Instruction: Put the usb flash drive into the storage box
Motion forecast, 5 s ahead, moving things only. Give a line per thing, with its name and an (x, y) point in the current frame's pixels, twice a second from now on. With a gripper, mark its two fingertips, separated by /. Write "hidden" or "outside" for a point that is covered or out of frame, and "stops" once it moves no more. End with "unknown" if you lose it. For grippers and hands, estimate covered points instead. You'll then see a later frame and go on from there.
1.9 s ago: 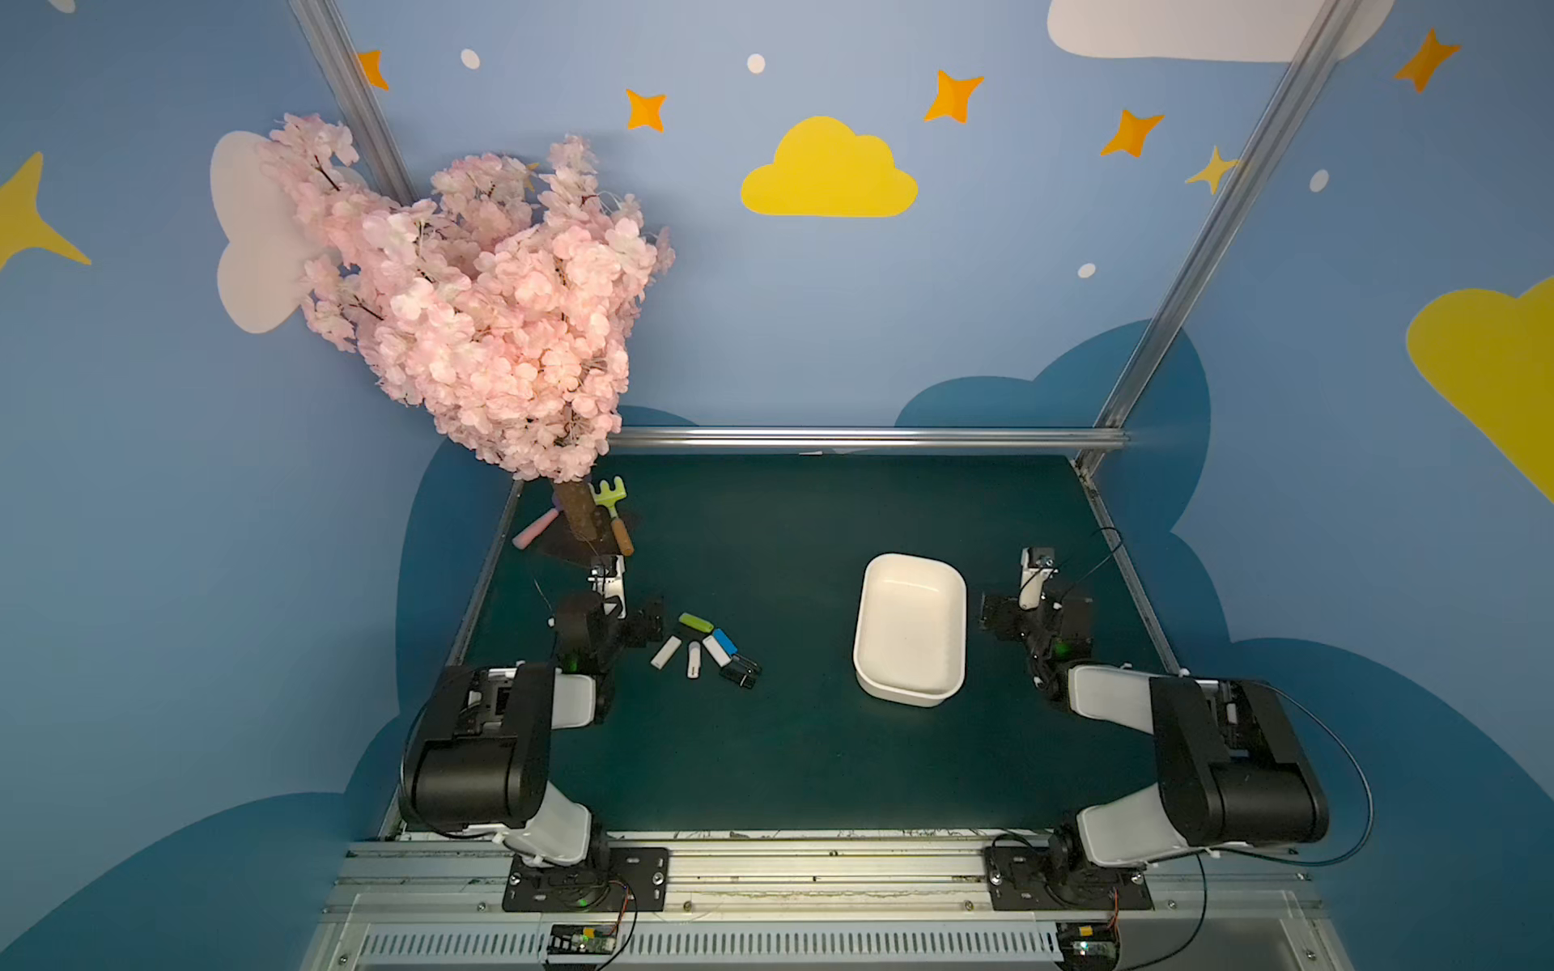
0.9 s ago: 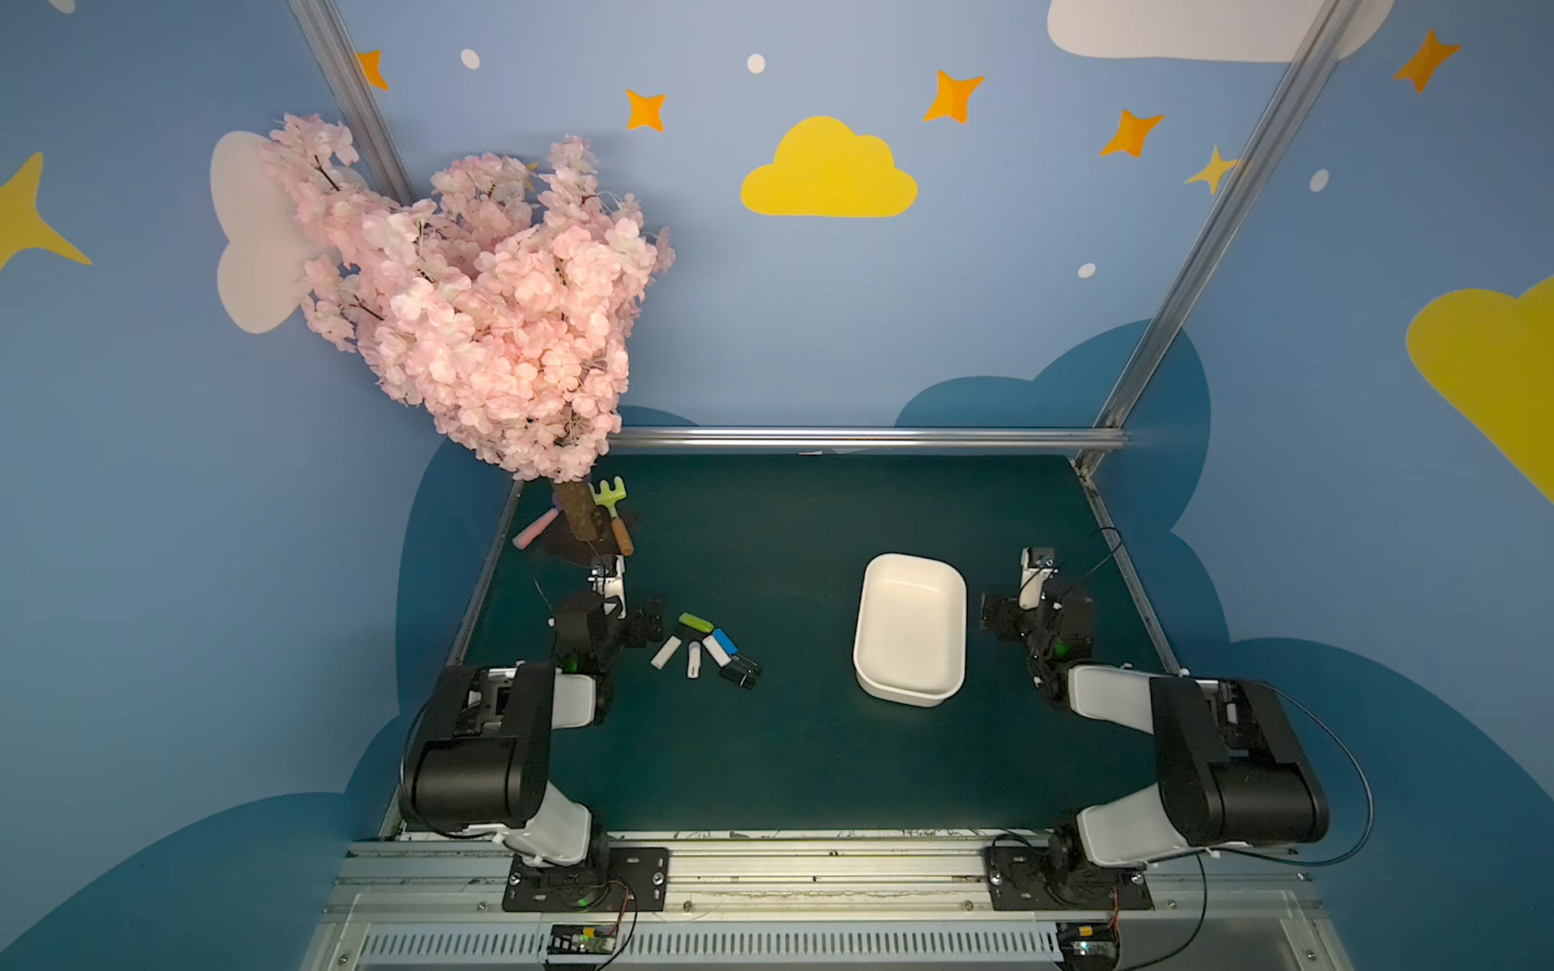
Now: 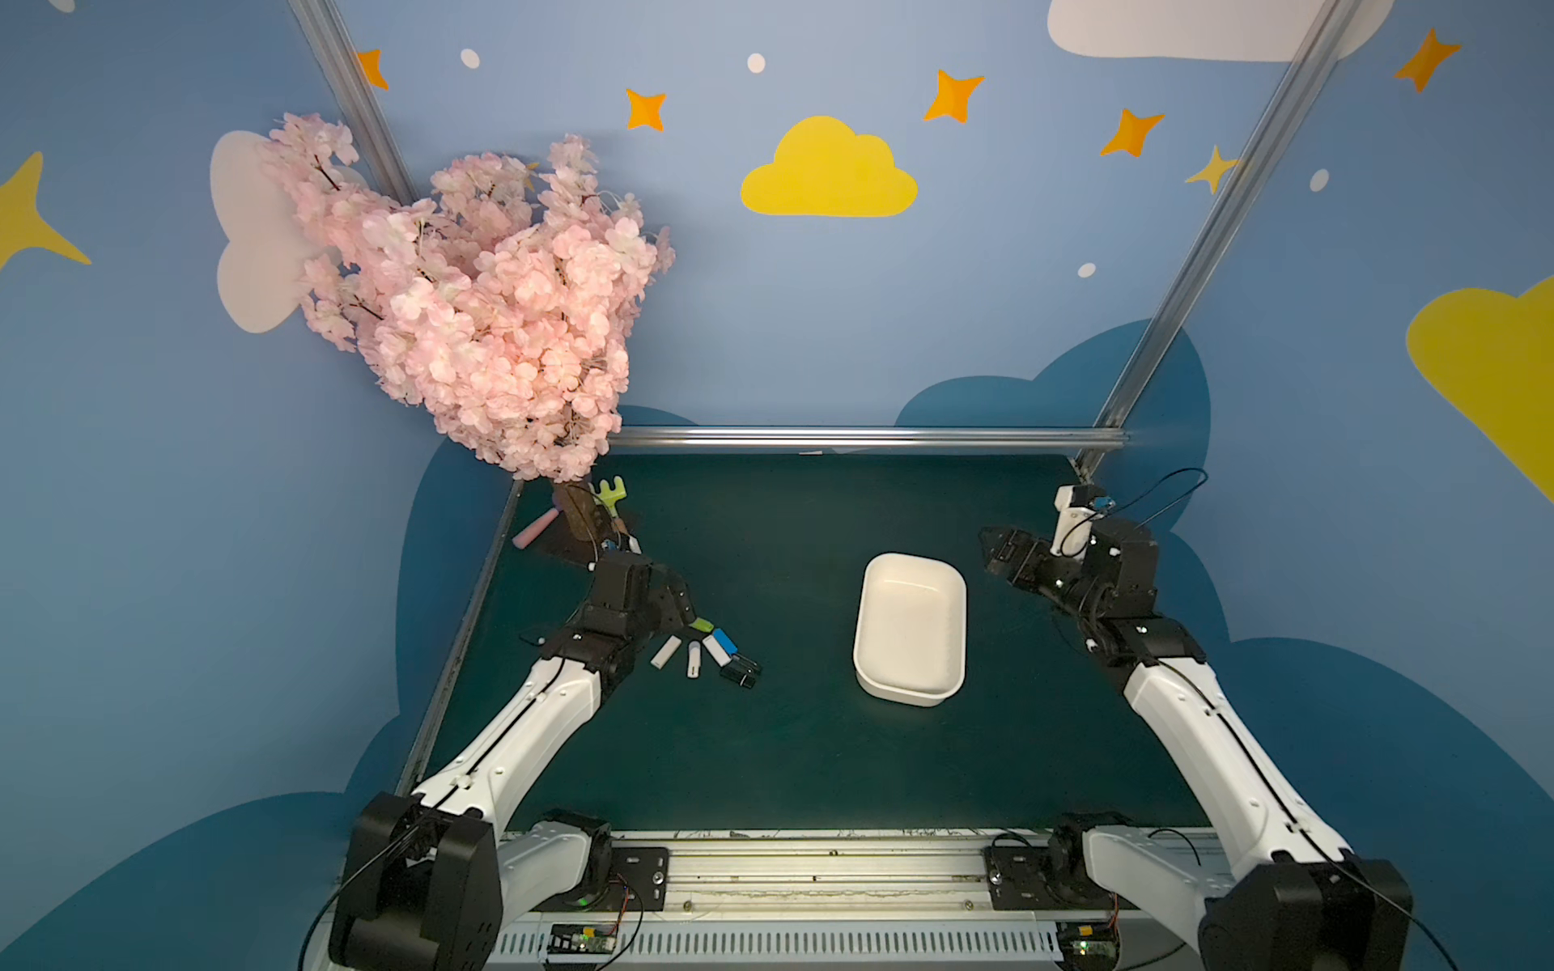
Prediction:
white usb flash drive: (665, 651) hidden hidden hidden (664, 652) (661, 655) (683, 644) hidden hidden (898, 658) (898, 658)
left gripper: (680, 587)/(690, 621) (674, 616)/(684, 646) (666, 629)/(682, 652) (657, 637)/(681, 652) (653, 643)/(677, 653) (655, 646)/(671, 651) (676, 634)/(691, 639) (805, 625)/(820, 630) (897, 628)/(912, 633) (894, 639)/(914, 646) (795, 648)/(815, 662)
right gripper: (986, 566)/(988, 532) (959, 604)/(952, 570) (953, 614)/(943, 580) (955, 614)/(947, 580) (957, 614)/(949, 580) (957, 614)/(949, 580) (957, 612)/(949, 578) (965, 617)/(962, 585) (974, 622)/(974, 591) (974, 620)/(974, 590) (907, 625)/(900, 601)

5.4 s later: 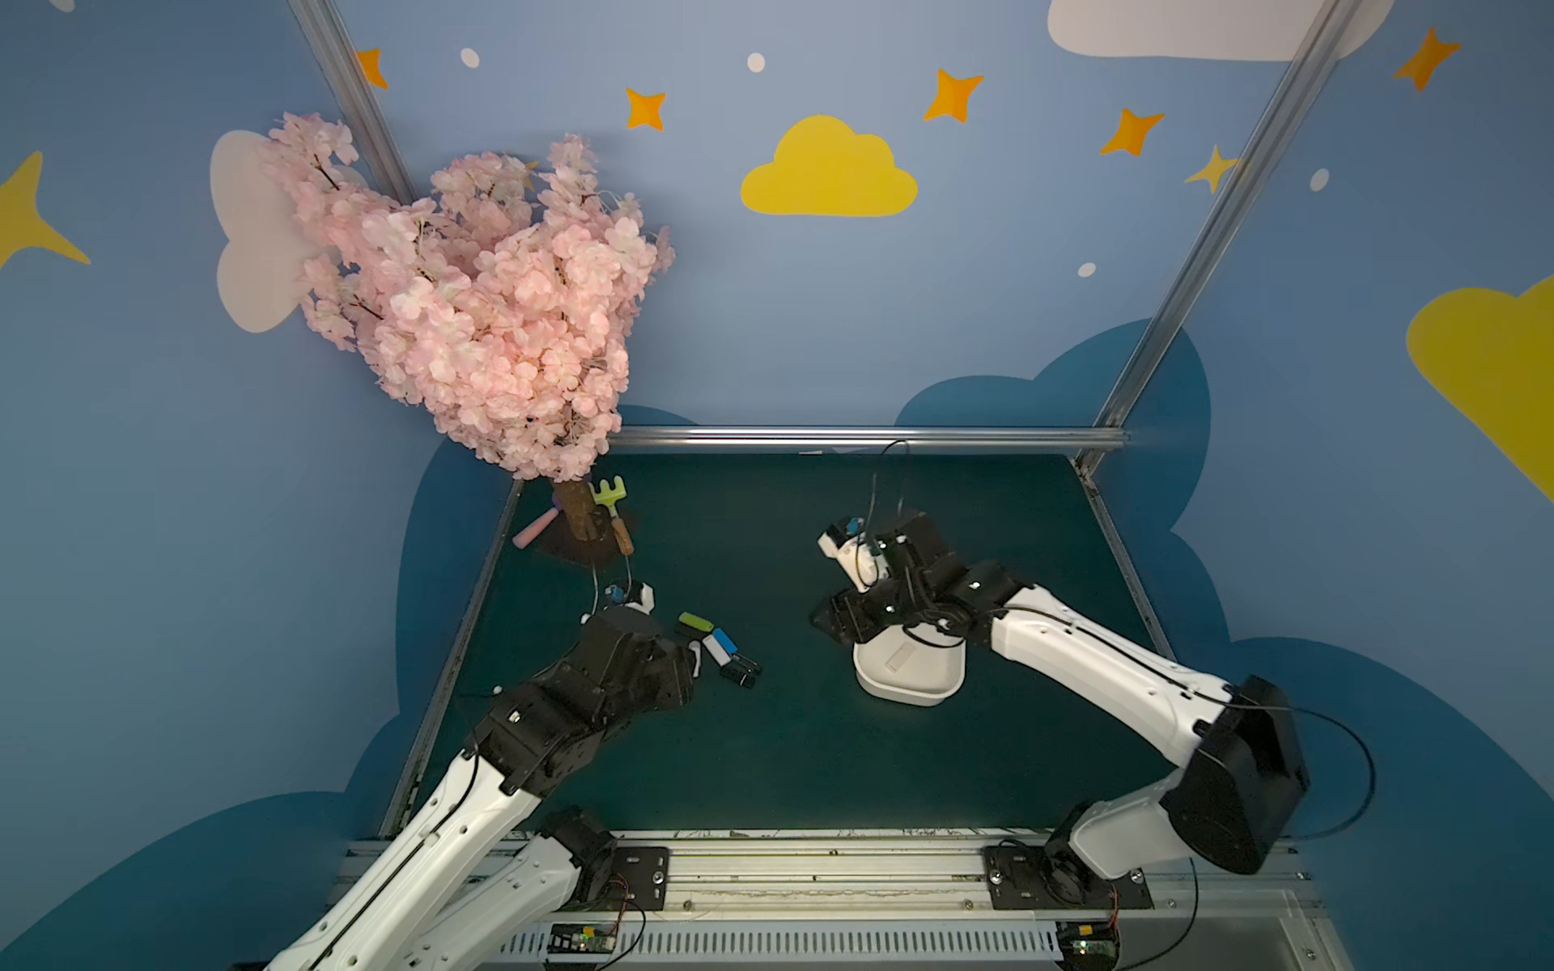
black usb flash drive: (745, 668) (745, 668) (745, 668) (745, 668) (745, 668) hidden hidden (903, 619) stops
right gripper: (828, 636)/(813, 617) (754, 673)/(741, 655) (743, 675)/(746, 656) (742, 673)/(747, 660) (749, 666)/(756, 657) (848, 621)/(855, 612) (896, 609)/(905, 600) (898, 619)/(911, 611) (914, 621)/(919, 601) (937, 624)/(925, 592) (937, 624)/(925, 592)

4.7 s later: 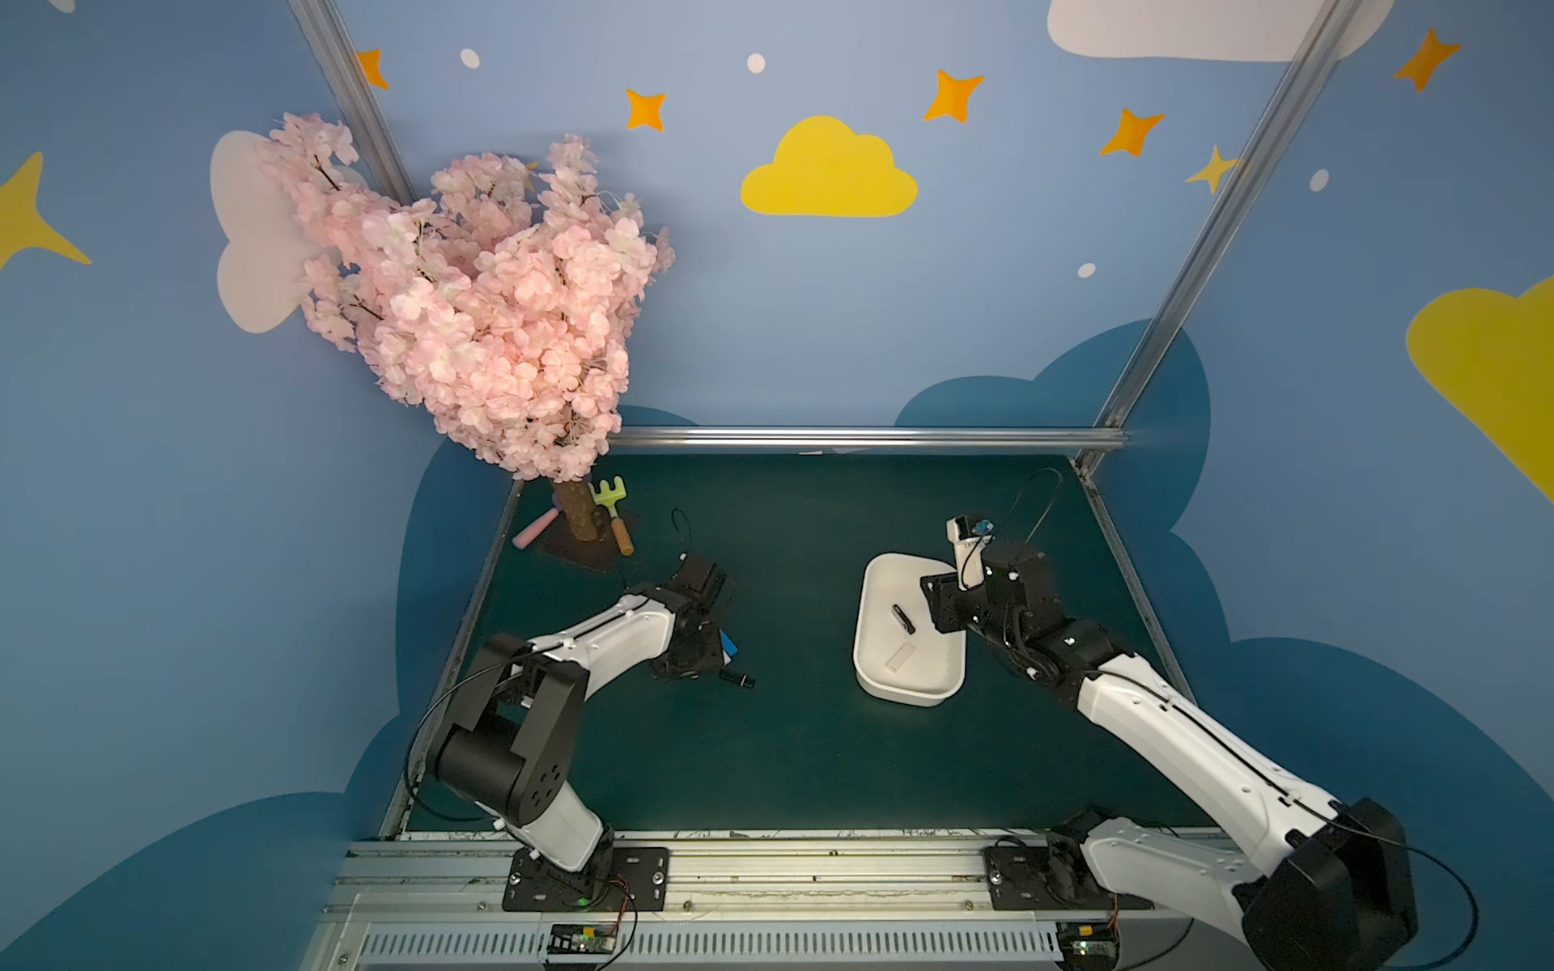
white and silver usb flash drive: hidden hidden (694, 660) hidden hidden hidden hidden (894, 653) (894, 653) hidden hidden
left gripper: (685, 663)/(711, 665) (682, 660)/(709, 663) (686, 658)/(703, 659) (730, 645)/(745, 645) (836, 646)/(851, 648) (892, 646)/(906, 648) (888, 651)/(908, 655) (819, 647)/(842, 652) (701, 658)/(721, 673) (645, 670)/(659, 693) (636, 672)/(648, 697)
right gripper: (937, 624)/(925, 592) (937, 624)/(925, 592) (935, 622)/(923, 590) (937, 618)/(926, 586) (971, 615)/(967, 587) (979, 614)/(976, 585) (975, 614)/(973, 585) (949, 610)/(941, 581) (840, 642)/(825, 619) (760, 677)/(755, 658) (736, 687)/(746, 670)

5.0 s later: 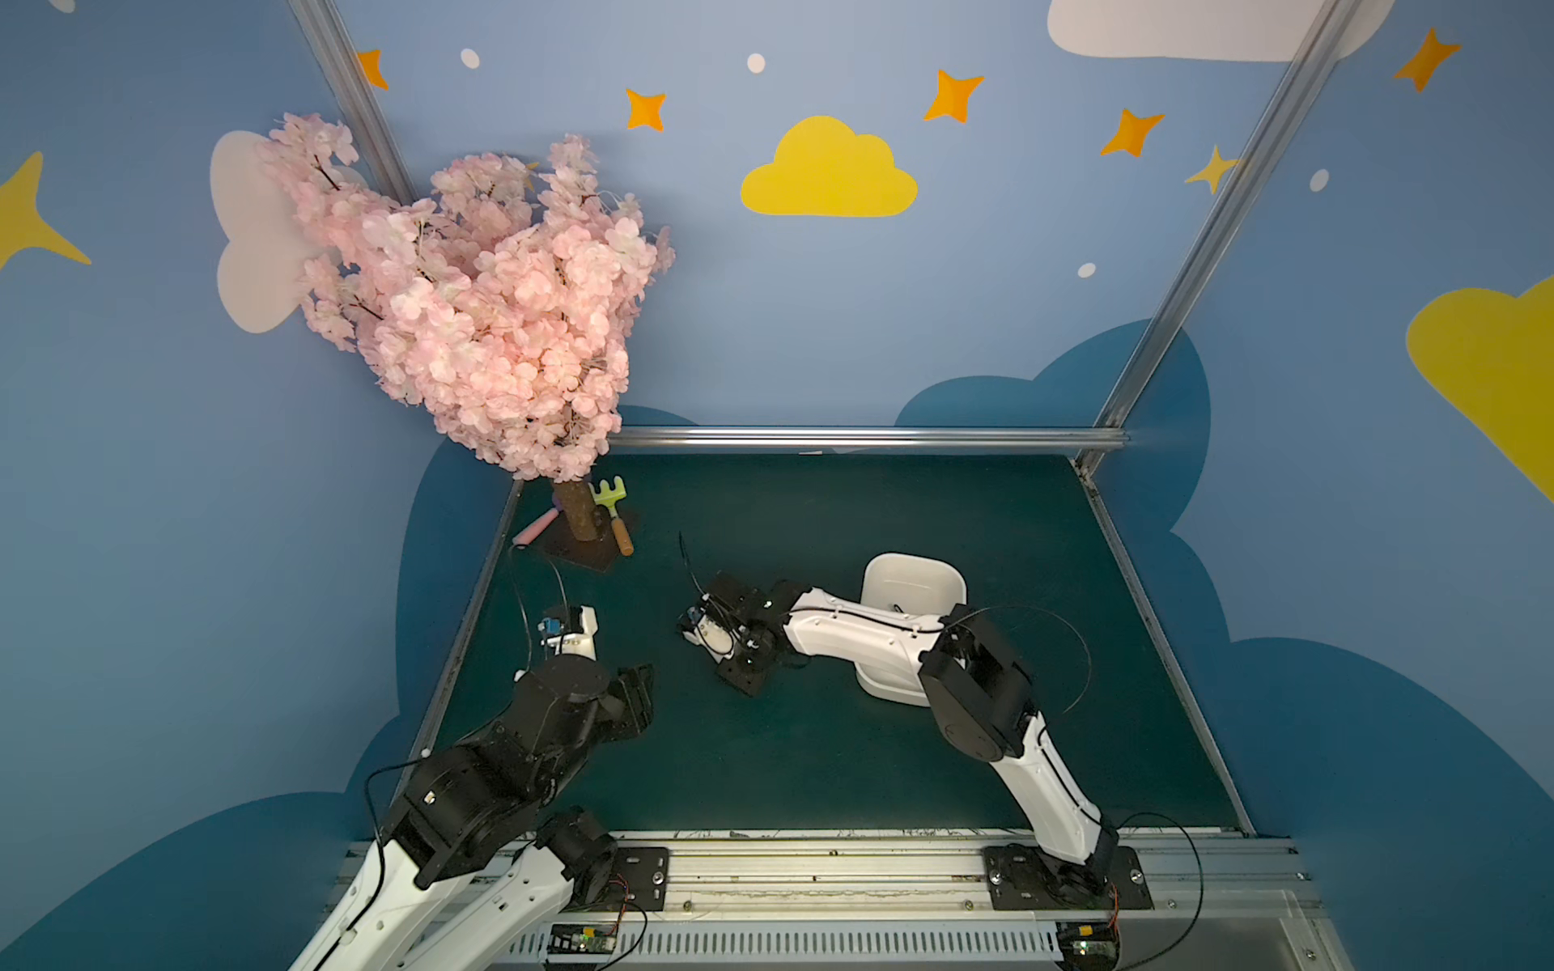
left gripper: (636, 672)/(648, 697) (639, 675)/(651, 699) (641, 675)/(653, 699) (641, 675)/(653, 699) (641, 675)/(653, 699) (643, 677)/(655, 701) (645, 677)/(657, 702) (651, 674)/(665, 698) (685, 664)/(706, 665) (701, 652)/(725, 642) (702, 650)/(726, 640)
right gripper: (736, 687)/(745, 670) (733, 685)/(741, 673) (740, 685)/(747, 673) (839, 622)/(847, 612) (911, 595)/(920, 587) (910, 610)/(922, 602) (905, 616)/(922, 607) (925, 604)/(923, 582) (917, 603)/(908, 571) (906, 606)/(896, 572) (900, 608)/(890, 576)

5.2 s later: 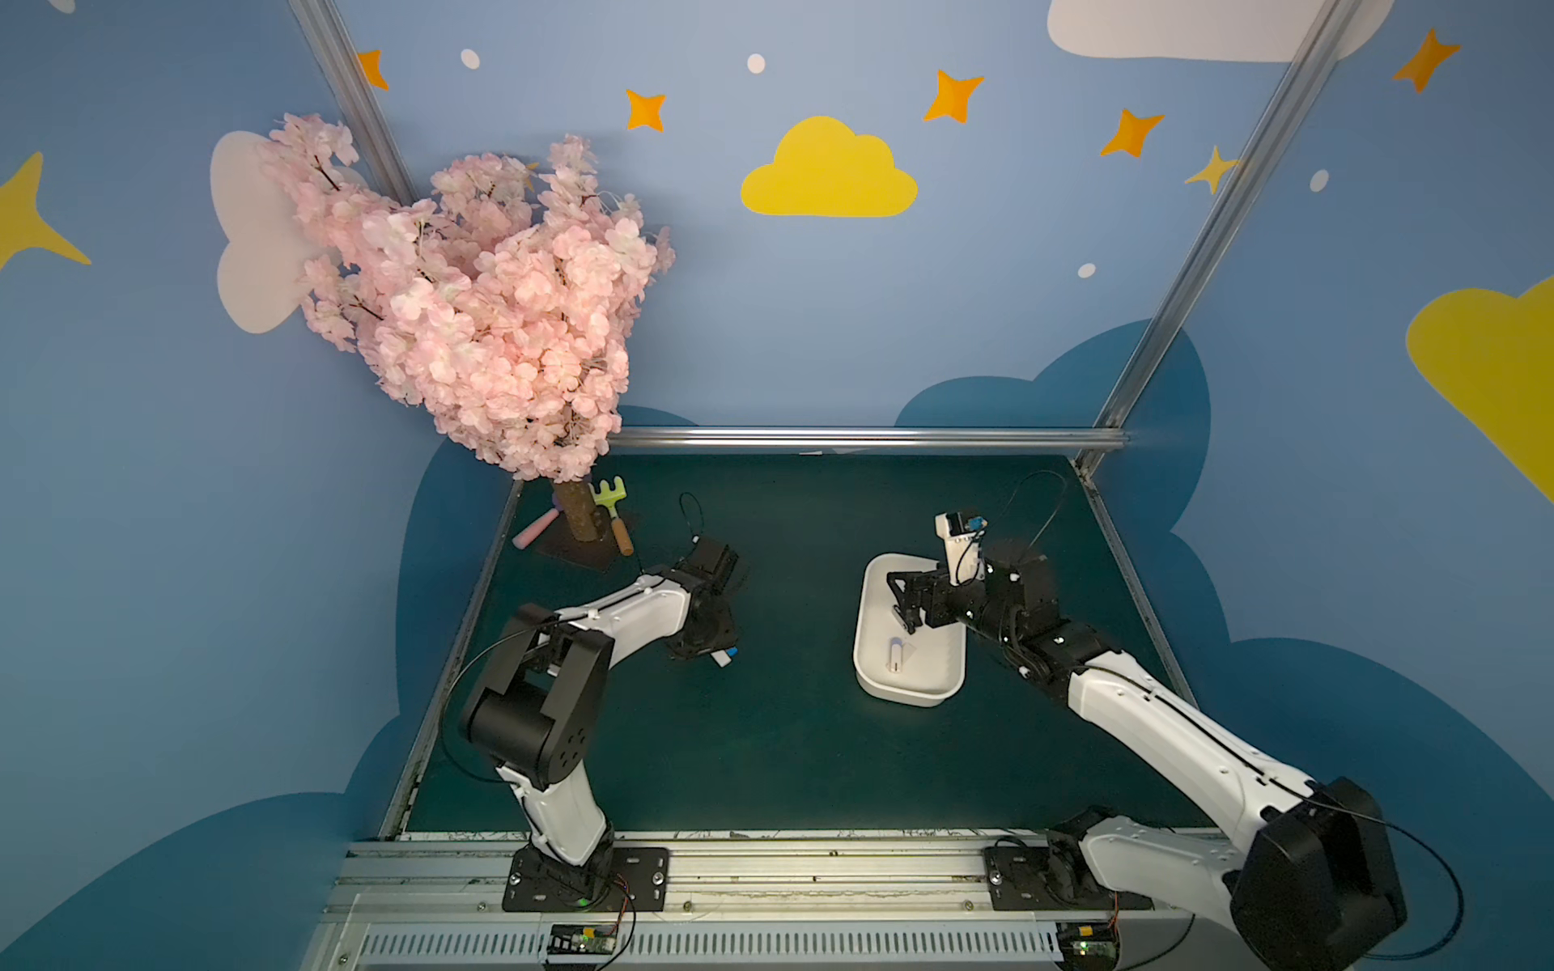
white usb flash drive: (714, 651) (710, 657) (701, 662) (730, 651) (823, 602) hidden hidden (885, 625) stops
left gripper: (702, 651)/(726, 641) (698, 653)/(722, 647) (693, 655)/(711, 652) (722, 646)/(737, 643) (828, 600)/(845, 598) (888, 609)/(903, 610) (885, 612)/(903, 615) (869, 614)/(891, 619) (790, 630)/(811, 640) (703, 653)/(720, 671) (651, 668)/(665, 690)
right gripper: (898, 609)/(889, 578) (898, 609)/(887, 578) (898, 609)/(886, 578) (910, 606)/(901, 575) (947, 595)/(952, 563) (949, 597)/(954, 563) (948, 599)/(951, 565) (946, 600)/(948, 566) (883, 615)/(888, 586) (791, 637)/(799, 616) (728, 650)/(741, 634)

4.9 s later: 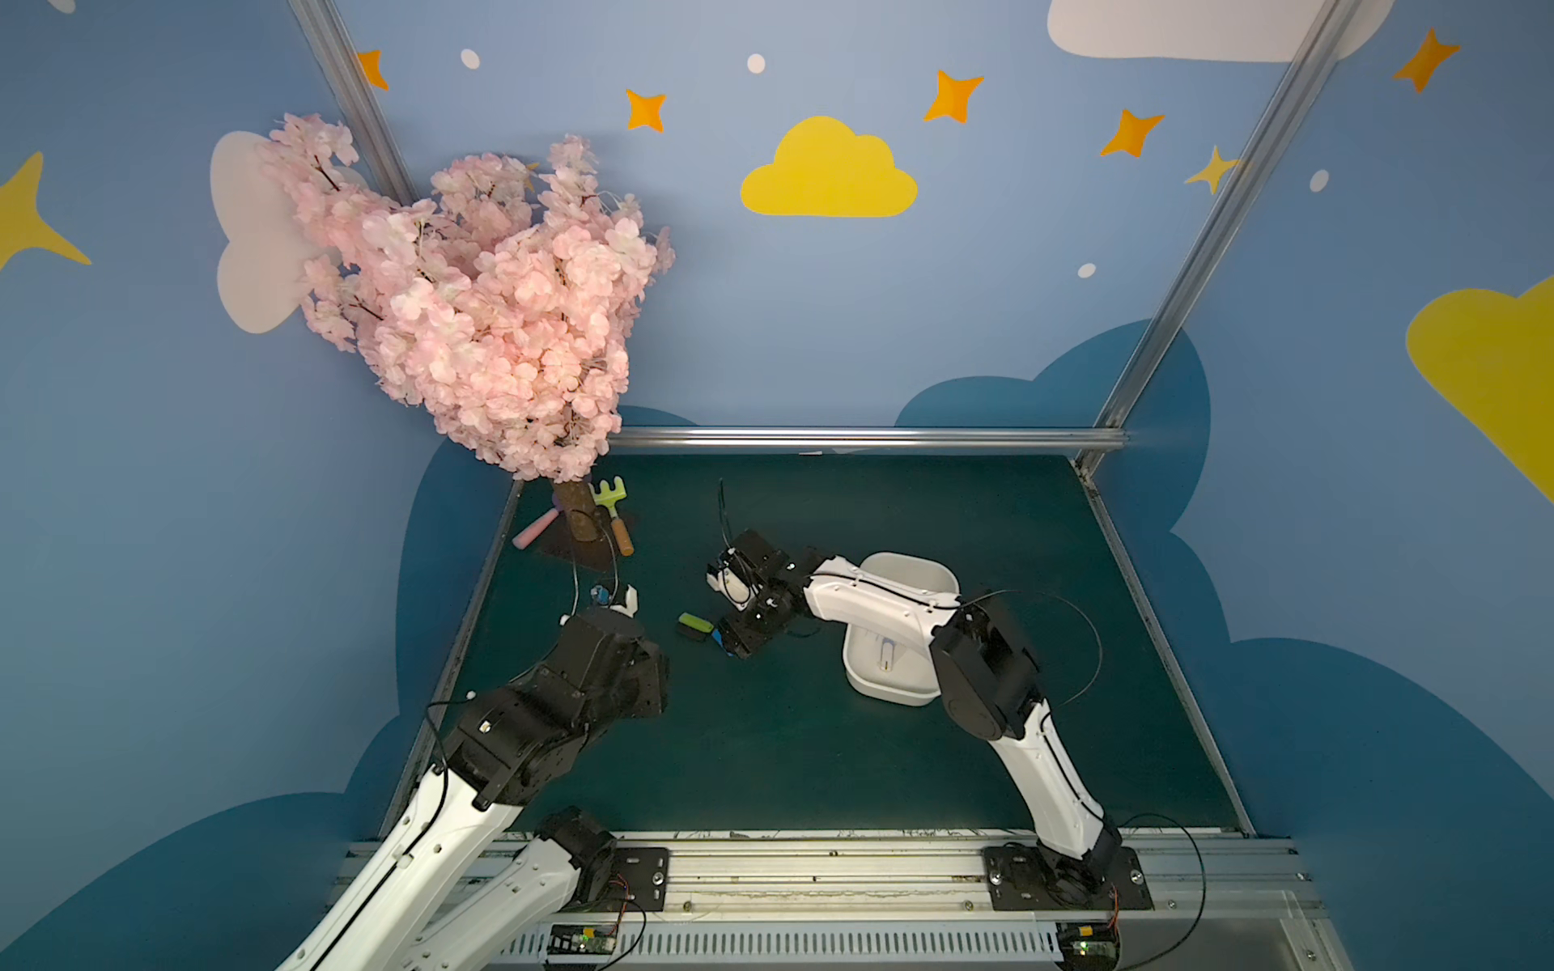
blue usb flash drive: (724, 643) hidden hidden hidden hidden hidden hidden hidden (925, 619) (925, 620) hidden
left gripper: (651, 668)/(665, 689) (651, 670)/(665, 692) (651, 670)/(665, 692) (651, 670)/(665, 692) (651, 670)/(665, 692) (651, 670)/(665, 692) (651, 670)/(665, 692) (651, 670)/(666, 692) (654, 670)/(671, 690) (666, 664)/(686, 678) (673, 649)/(699, 648)
right gripper: (731, 651)/(743, 634) (719, 648)/(736, 634) (714, 651)/(733, 638) (716, 651)/(730, 640) (716, 649)/(729, 639) (725, 650)/(737, 641) (819, 608)/(831, 599) (920, 604)/(933, 597) (917, 615)/(934, 607) (907, 622)/(912, 603) (905, 630)/(896, 602)

